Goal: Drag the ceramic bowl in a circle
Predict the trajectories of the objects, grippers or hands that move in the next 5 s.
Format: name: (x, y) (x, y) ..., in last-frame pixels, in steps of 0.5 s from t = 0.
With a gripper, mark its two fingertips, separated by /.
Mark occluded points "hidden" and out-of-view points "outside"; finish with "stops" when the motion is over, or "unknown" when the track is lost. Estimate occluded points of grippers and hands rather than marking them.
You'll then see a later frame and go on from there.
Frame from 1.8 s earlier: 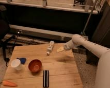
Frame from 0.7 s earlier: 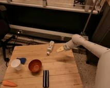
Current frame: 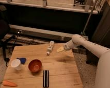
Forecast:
red-brown ceramic bowl: (35, 66) (35, 66) (35, 66) (35, 66) (35, 66) (35, 66) (35, 66) (35, 66) (38, 66) (36, 65) (32, 62)
robot's right gripper: (56, 52)/(63, 50) (56, 52)/(63, 50) (55, 53)/(62, 50) (48, 63)/(54, 54) (38, 69)/(44, 57) (33, 63)/(41, 54) (36, 60)/(44, 53) (38, 63)/(45, 56) (41, 65)/(43, 62) (39, 61)/(39, 60) (33, 58)/(34, 58)

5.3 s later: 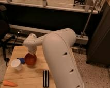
red-brown ceramic bowl: (31, 59) (39, 54) (48, 50) (55, 51) (60, 60) (53, 71) (43, 77) (35, 75) (28, 68) (26, 58) (34, 53)
white plastic bottle: hidden hidden (55, 47) (62, 45) (62, 43) (62, 43) (62, 43) hidden hidden hidden hidden
black and white striped cloth: (46, 79) (46, 79) (46, 79) (46, 79) (46, 79) (46, 79) (38, 84) (34, 85) stops
robot's right gripper: (33, 54)/(33, 54) (38, 47)/(39, 46) (51, 48)/(52, 47) (58, 50)/(58, 50) (62, 59)/(62, 59) (54, 67)/(55, 66) (45, 70)/(45, 69) (37, 69)/(37, 68) (30, 63)/(30, 62) (27, 53)/(28, 52) (35, 48)/(36, 47)

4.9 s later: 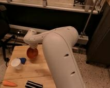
red-brown ceramic bowl: (32, 53) (39, 52) (45, 50) (51, 51) (54, 58) (51, 69) (44, 75) (36, 76) (31, 72) (29, 65) (28, 58)
white cup: (17, 64) (17, 64) (17, 64) (17, 64) (17, 64) (17, 64) (17, 64) (17, 64) (16, 64) (14, 64) (13, 64)
robot's right gripper: (34, 48)/(34, 48) (41, 47)/(41, 47) (48, 48)/(49, 48) (55, 50)/(55, 49) (57, 57)/(58, 56) (53, 64)/(53, 64) (46, 69)/(46, 68) (36, 69)/(36, 69) (31, 66)/(31, 65) (27, 60)/(27, 59) (29, 52)/(29, 52)

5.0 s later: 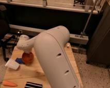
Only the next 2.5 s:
red-brown ceramic bowl: (28, 58) (37, 54) (46, 51) (53, 53) (55, 58) (55, 66)
white cup: (13, 64) (10, 64) (8, 64) stops
robot's right gripper: (29, 52)/(29, 52) (41, 48)/(41, 47) (49, 47)/(50, 47) (56, 50)/(56, 50) (58, 56)/(59, 56) (56, 62)/(56, 62)

